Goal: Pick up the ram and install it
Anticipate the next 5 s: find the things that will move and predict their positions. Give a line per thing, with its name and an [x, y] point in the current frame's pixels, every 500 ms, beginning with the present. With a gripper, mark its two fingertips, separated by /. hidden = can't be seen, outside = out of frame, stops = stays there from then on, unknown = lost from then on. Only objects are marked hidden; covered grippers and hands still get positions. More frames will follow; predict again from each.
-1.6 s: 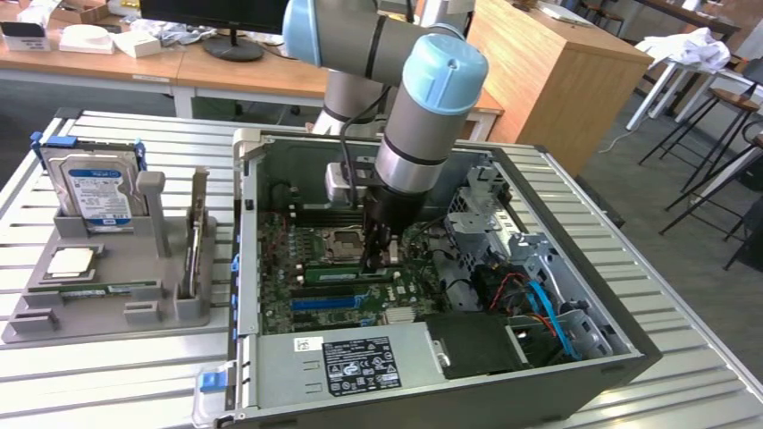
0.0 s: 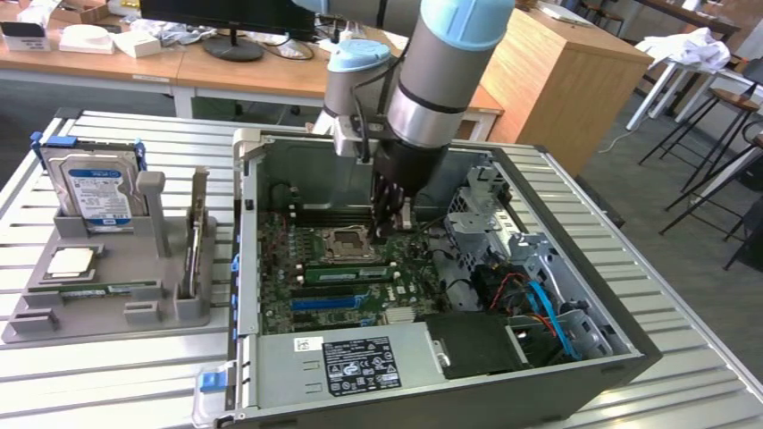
gripper: [375, 238]/[376, 243] [378, 229]/[379, 234] [381, 219]/[382, 224] [383, 212]/[384, 217] [383, 212]/[384, 217] [383, 212]/[384, 217] [383, 212]/[384, 216] [383, 214]/[383, 214] [383, 214]/[383, 214] [386, 214]/[386, 214] [394, 214]/[394, 214]

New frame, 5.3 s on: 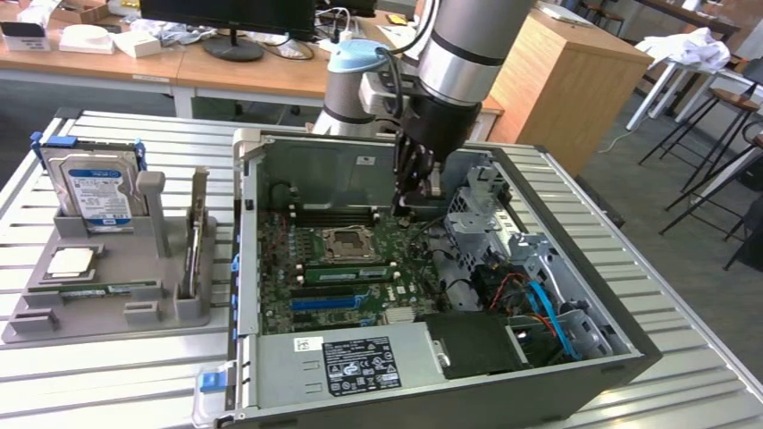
gripper: [398, 214]/[398, 214] [404, 214]/[404, 214] [406, 214]/[407, 214] [406, 215]/[406, 215] [405, 217]/[406, 217] [405, 219]/[405, 219] [404, 221]/[404, 221] [403, 224]/[403, 224] [402, 228]/[402, 228] [401, 231]/[401, 231] [400, 234]/[400, 234]

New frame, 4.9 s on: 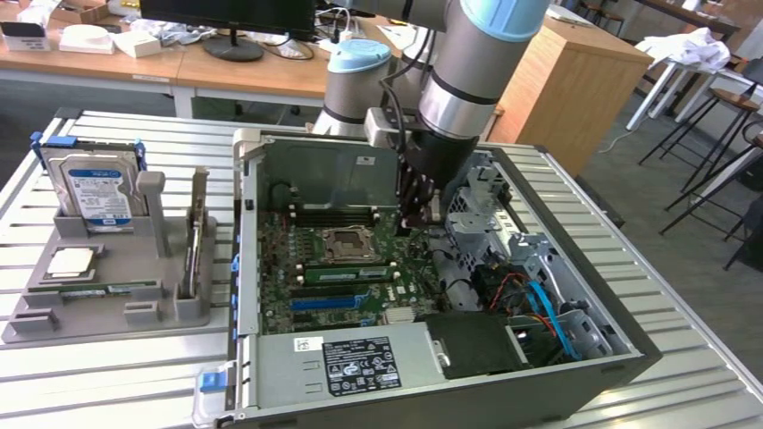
gripper: [400, 233]/[400, 234] [399, 236]/[399, 236] [398, 239]/[398, 239] [397, 242]/[397, 242] [396, 244]/[396, 245] [395, 247]/[395, 247] [394, 249]/[394, 249] stops

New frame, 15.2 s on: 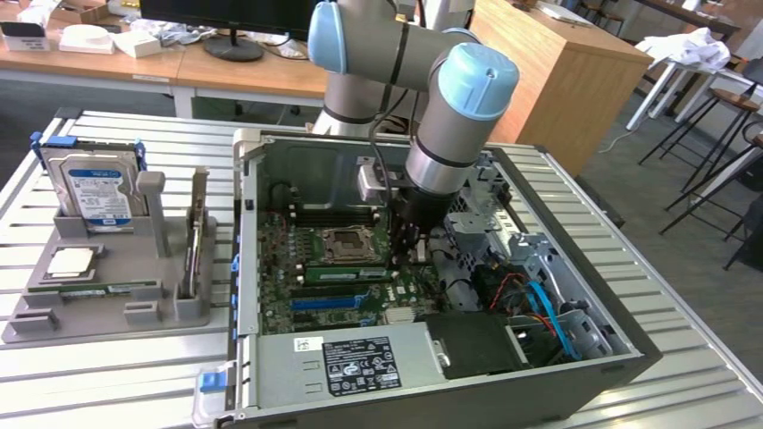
gripper: [391, 268]/[391, 268] [391, 268]/[391, 268] [392, 265]/[392, 265] [393, 262]/[393, 263] [394, 259]/[394, 259] [395, 256]/[395, 257] [396, 255]/[396, 255] [396, 255]/[396, 255] [392, 255]/[392, 255] [386, 255]/[386, 255] [381, 255]/[381, 255]

